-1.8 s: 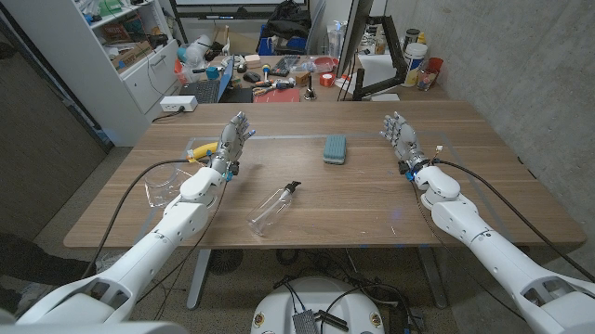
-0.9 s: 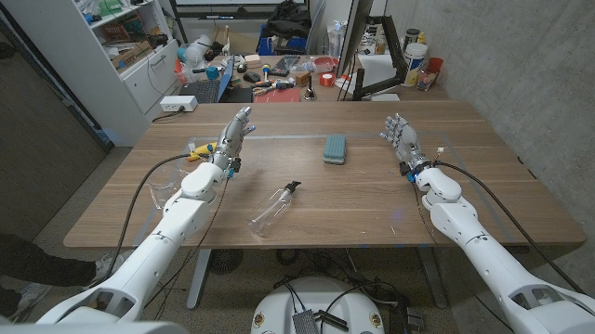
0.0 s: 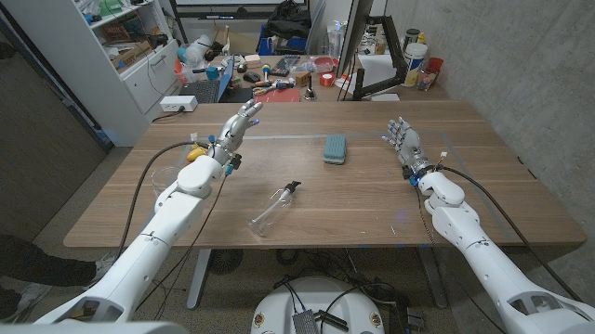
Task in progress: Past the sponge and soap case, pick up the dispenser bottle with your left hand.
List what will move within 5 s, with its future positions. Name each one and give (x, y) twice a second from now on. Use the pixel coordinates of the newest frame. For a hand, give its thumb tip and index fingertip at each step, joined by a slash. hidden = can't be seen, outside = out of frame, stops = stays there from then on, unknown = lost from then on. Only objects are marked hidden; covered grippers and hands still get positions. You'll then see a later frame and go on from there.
left robot hand: (261, 104)/(253, 100) (267, 101)/(258, 94) (272, 101)/(263, 90) (276, 102)/(266, 89) (278, 102)/(267, 87) (282, 104)/(269, 88) (285, 106)/(271, 91) (288, 109)/(273, 94) (291, 111)/(274, 98) (293, 114)/(275, 102) (294, 116)/(277, 107)

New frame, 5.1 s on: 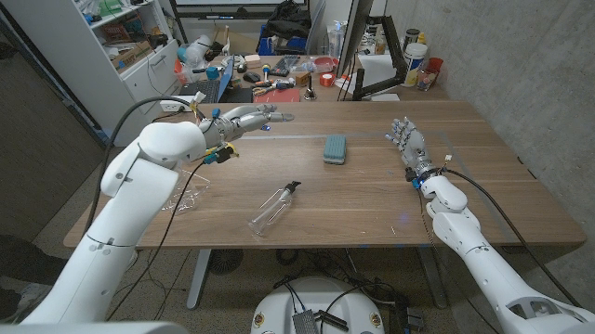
left robot hand: (294, 117)/(277, 108) (295, 123)/(279, 113) (297, 129)/(281, 118) (298, 136)/(283, 123) (297, 142)/(282, 129) (295, 148)/(279, 135) (293, 154)/(275, 141) (292, 160)/(272, 147) (291, 166)/(271, 151) (290, 173)/(270, 157) (289, 178)/(270, 161)

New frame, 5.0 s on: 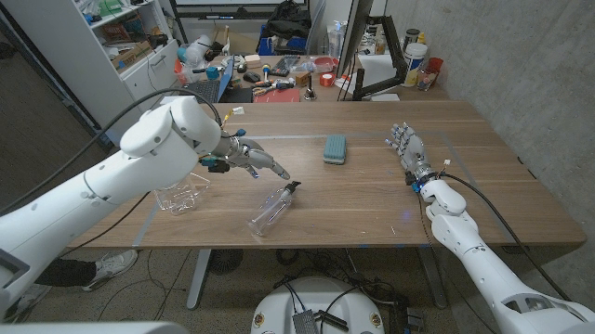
left robot hand: (289, 178)/(270, 161) (290, 183)/(270, 166) (288, 187)/(270, 170) (285, 189)/(268, 173) (283, 192)/(267, 176) (279, 195)/(265, 179) (276, 197)/(263, 181) (274, 199)/(262, 184) stops

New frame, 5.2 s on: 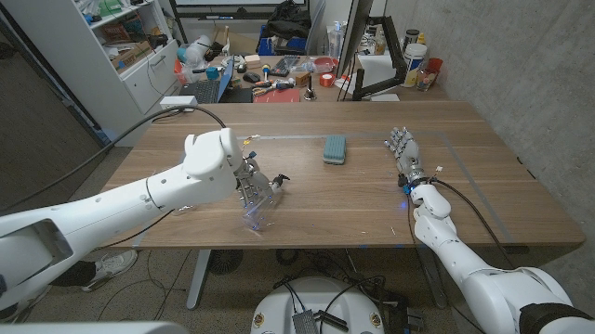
clear pump dispenser bottle: (263, 203) (262, 201) (261, 200) (262, 194) (263, 188) (264, 183) (265, 177) (265, 170) (265, 162) (267, 154) (268, 145)
left robot hand: (271, 198)/(264, 186) (271, 195)/(263, 185) (271, 192)/(262, 183) (272, 187)/(263, 178) (274, 183)/(265, 172) (274, 178)/(266, 167) (275, 172)/(266, 161) (276, 166)/(267, 154) (275, 158)/(267, 147) (277, 150)/(268, 138) (278, 141)/(269, 129)

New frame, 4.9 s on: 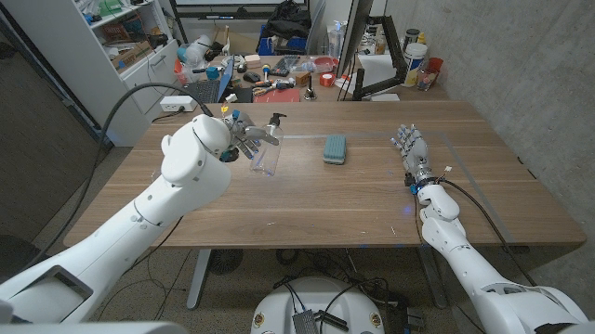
clear pump dispenser bottle: (268, 147) (268, 139) (267, 132) (266, 126) (264, 120) (263, 112) (263, 105) (265, 98) (266, 92) (267, 88) (267, 85)
left robot hand: (278, 143)/(270, 131) (278, 136)/(269, 123) (278, 129)/(268, 116) (276, 122)/(266, 109) (275, 116)/(264, 102) (273, 108)/(263, 94) (272, 103)/(261, 88) (274, 97)/(262, 80) (276, 93)/(264, 74) (277, 91)/(264, 70) (277, 89)/(265, 68)

